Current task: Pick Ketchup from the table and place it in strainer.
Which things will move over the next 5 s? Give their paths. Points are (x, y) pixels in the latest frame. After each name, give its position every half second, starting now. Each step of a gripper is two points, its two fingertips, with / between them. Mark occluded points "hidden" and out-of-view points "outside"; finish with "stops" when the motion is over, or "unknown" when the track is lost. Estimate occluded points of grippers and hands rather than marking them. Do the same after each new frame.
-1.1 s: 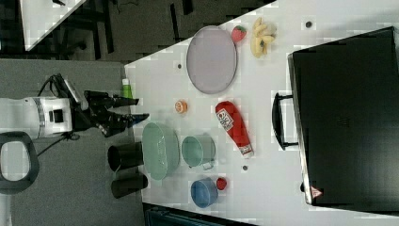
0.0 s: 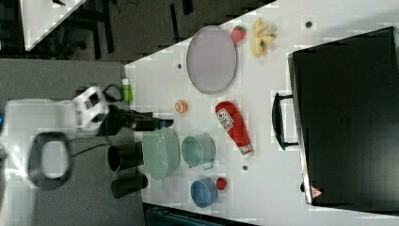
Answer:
red ketchup bottle: (234, 127) (234, 127) (234, 127) (233, 129) (233, 130) (230, 130) (201, 137) (167, 145) (140, 152) (148, 155) (153, 156)
black robot gripper: (173, 122)/(153, 115) (200, 118)/(181, 121) (220, 117)/(201, 126) (229, 120)/(212, 128) (238, 123)/(223, 130) (235, 123)/(221, 130) (210, 132)/(195, 137) (175, 140)/(161, 145) (147, 148)/(133, 151) (154, 154)/(141, 149) (149, 156)/(136, 145)

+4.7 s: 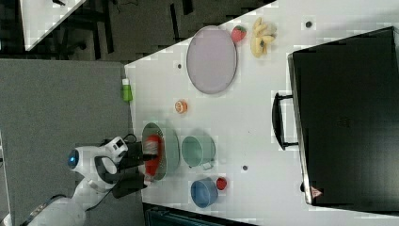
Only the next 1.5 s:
black robot gripper: (158, 156)/(144, 149) (141, 156)/(130, 142) (125, 156)/(115, 136) (110, 156)/(103, 130)

